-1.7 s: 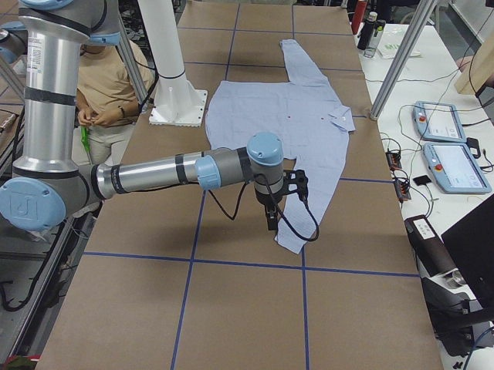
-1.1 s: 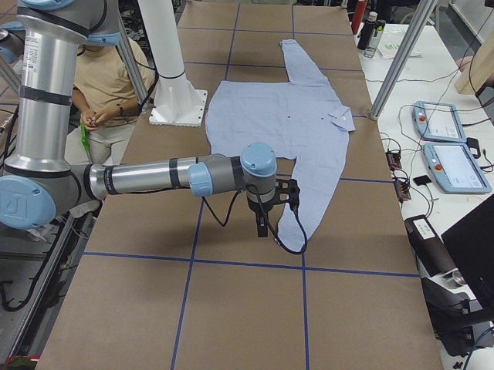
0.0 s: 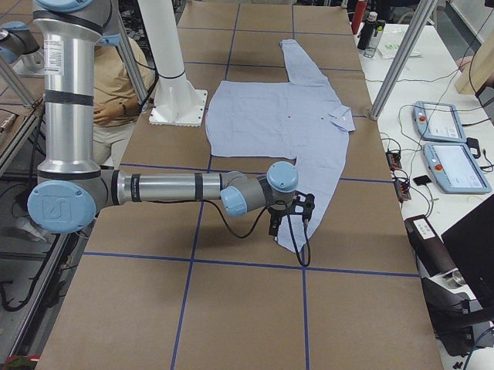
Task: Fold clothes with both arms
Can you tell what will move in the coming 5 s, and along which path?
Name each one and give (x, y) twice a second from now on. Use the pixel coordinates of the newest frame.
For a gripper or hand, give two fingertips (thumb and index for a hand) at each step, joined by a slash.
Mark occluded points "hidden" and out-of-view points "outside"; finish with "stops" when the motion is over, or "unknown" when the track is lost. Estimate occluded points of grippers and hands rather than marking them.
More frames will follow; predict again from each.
light blue shirt: (287, 129) (287, 129) (287, 129) (287, 128) (287, 127) (287, 126) (287, 124) (285, 120) (284, 116) stops
robot's right gripper: (279, 208)/(274, 230) (283, 218)/(275, 237) (284, 224)/(277, 241) (284, 229)/(277, 242) (282, 231)/(277, 241) (283, 229)/(282, 229) (295, 180)/(295, 181) (302, 125)/(302, 125) (310, 98)/(310, 98) (307, 90)/(307, 90) (306, 86)/(304, 93)

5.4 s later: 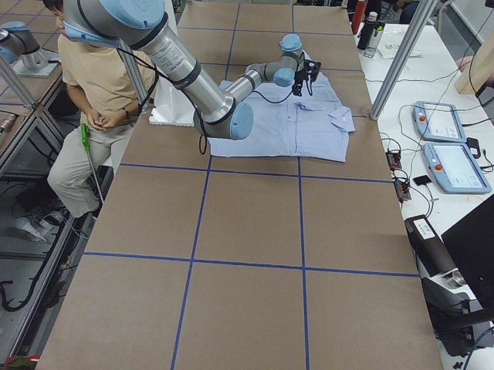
hand on the left: (101, 120)/(103, 128) (101, 125)/(102, 132) (100, 130)/(100, 137) (100, 132)/(99, 139) stops
hand on the right: (103, 119)/(103, 126) (104, 124)/(102, 131) (104, 129)/(100, 136) (104, 132)/(100, 139) (105, 133)/(100, 140) (105, 133)/(100, 140) (105, 133)/(101, 140) (106, 133)/(101, 139) (106, 133)/(101, 139) (106, 134)/(102, 141) outside
robot's left gripper: outside (286, 3)/(282, 9) (285, 18)/(284, 23) (283, 33)/(286, 35) (282, 39)/(286, 41) (281, 42)/(283, 43) (281, 43)/(283, 44) (281, 44)/(281, 44) (287, 42)/(287, 42) (300, 41)/(300, 41) (302, 67)/(302, 67)
robot's right gripper: (306, 82)/(300, 96) (300, 98)/(293, 114) (299, 107)/(291, 124) (297, 110)/(289, 127) (297, 111)/(288, 127) (297, 111)/(288, 128) (297, 111)/(288, 127) (297, 110)/(288, 127) (298, 110)/(290, 127) (309, 115)/(299, 133) (315, 139)/(307, 158)

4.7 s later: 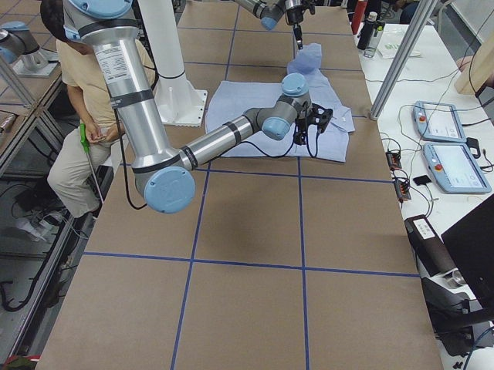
hand on the left: (101, 135)/(100, 142) (100, 135)/(100, 142) (100, 135)/(100, 142) (99, 134)/(99, 141) (99, 134)/(99, 141) (99, 132)/(99, 139) (99, 130)/(98, 137) (100, 128)/(98, 135) (99, 125)/(98, 132) (98, 121)/(99, 128) (98, 119)/(99, 126)
hand on the right: (106, 135)/(102, 141) outside outside outside outside outside outside (106, 130)/(101, 135) (104, 125)/(101, 131) (103, 121)/(101, 127) (102, 118)/(101, 124)
robot's left gripper: (301, 49)/(301, 49) (299, 80)/(299, 80) (301, 92)/(301, 92) (295, 99)/(295, 99) (293, 104)/(292, 105) (285, 94)/(284, 94) (269, 66)/(267, 67) (265, 53)/(263, 55) stops
robot's right gripper: (313, 124)/(304, 142) (316, 145)/(307, 165) (316, 148)/(307, 168) (316, 149)/(307, 168) (315, 150)/(307, 170) (303, 139)/(294, 158) (263, 127)/(251, 142) (229, 133)/(217, 147) (223, 141)/(210, 153) (217, 144)/(204, 155) (217, 146)/(204, 156)

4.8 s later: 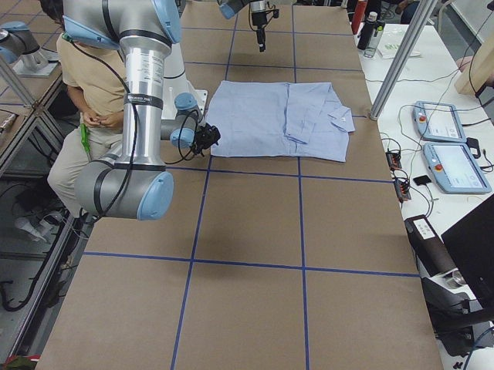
robot's left gripper: (264, 51)/(262, 53) (264, 51)/(262, 53) (263, 51)/(262, 53) (263, 51)/(262, 53) (263, 51)/(262, 53) (254, 58)/(257, 59) (235, 70)/(238, 74) (221, 76)/(225, 80) (220, 78)/(223, 82) stops
robot's right gripper: (217, 145)/(204, 156) (217, 147)/(204, 157) (217, 148)/(206, 157) (218, 149)/(209, 157) (216, 153)/(215, 153) (219, 150)/(219, 150) stops

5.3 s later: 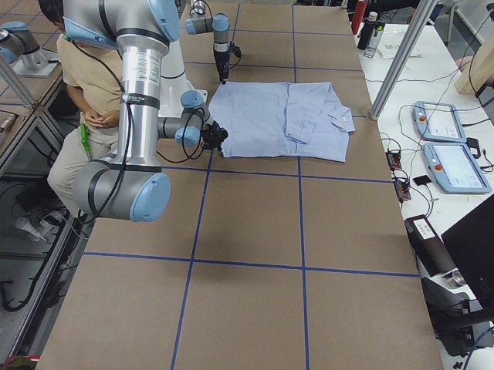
light blue shirt: (280, 120) (280, 119) (280, 118) (279, 116) (289, 118) (299, 120) (304, 119) (308, 119) stops
hand on the left: (101, 119)/(102, 126) (100, 119)/(101, 127) (100, 119)/(101, 127) (99, 119)/(100, 127) (100, 119)/(102, 126) (101, 119)/(104, 126) (102, 119)/(104, 127) (89, 102)/(89, 108) (64, 71)/(58, 73) (71, 85)/(66, 90) (77, 100)/(74, 106)
robot's left gripper: (222, 81)/(224, 85) (224, 83)/(224, 83) (224, 77)/(224, 77) (228, 65)/(228, 65) (248, 60)/(248, 60) (269, 59)/(269, 59) (289, 55)/(289, 55) (301, 58)/(301, 58) (314, 66)/(314, 66) (325, 74)/(325, 75) (327, 77)/(327, 77)
robot's right gripper: (220, 150)/(220, 150) (220, 150)/(220, 150) (218, 143)/(218, 143) (216, 135)/(215, 135) (233, 130)/(233, 130) (263, 124)/(262, 124) (278, 124)/(278, 124) (294, 126)/(293, 126) (314, 132)/(314, 133) (329, 141)/(329, 141) (334, 146)/(334, 146)

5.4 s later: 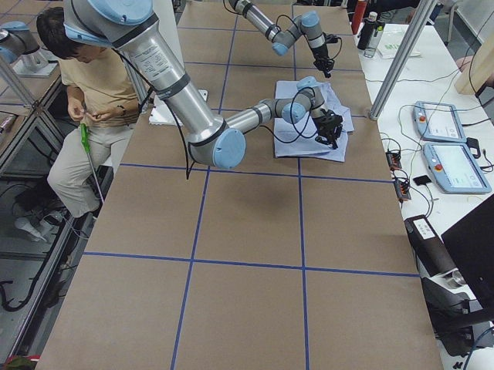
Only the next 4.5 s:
light blue shirt: (311, 121) (311, 121) (311, 121) (311, 121) (311, 121) (311, 121) (311, 121) (307, 121) (297, 122) (262, 123)
hand on the left: (83, 111)/(80, 119) (86, 112)/(83, 120) (89, 113)/(86, 121) (92, 114)/(89, 122) (93, 111)/(92, 120) (93, 112)/(91, 120) stops
robot's left gripper: (327, 78)/(328, 78) (328, 73)/(332, 73) (324, 63)/(327, 63) (320, 60)/(326, 60) (320, 59)/(326, 59) (320, 59)/(326, 58) (320, 58)/(326, 58) (320, 58)/(327, 57) (321, 57)/(327, 56) (312, 59)/(318, 58)
robot's right gripper: (336, 148)/(335, 149) (348, 138)/(340, 144) (330, 130)/(316, 140) (297, 140)/(283, 150) (287, 148)/(274, 157) (286, 150)/(274, 157) (283, 152)/(275, 156) (279, 152)/(279, 153) (255, 134)/(255, 134) (206, 112)/(206, 112)

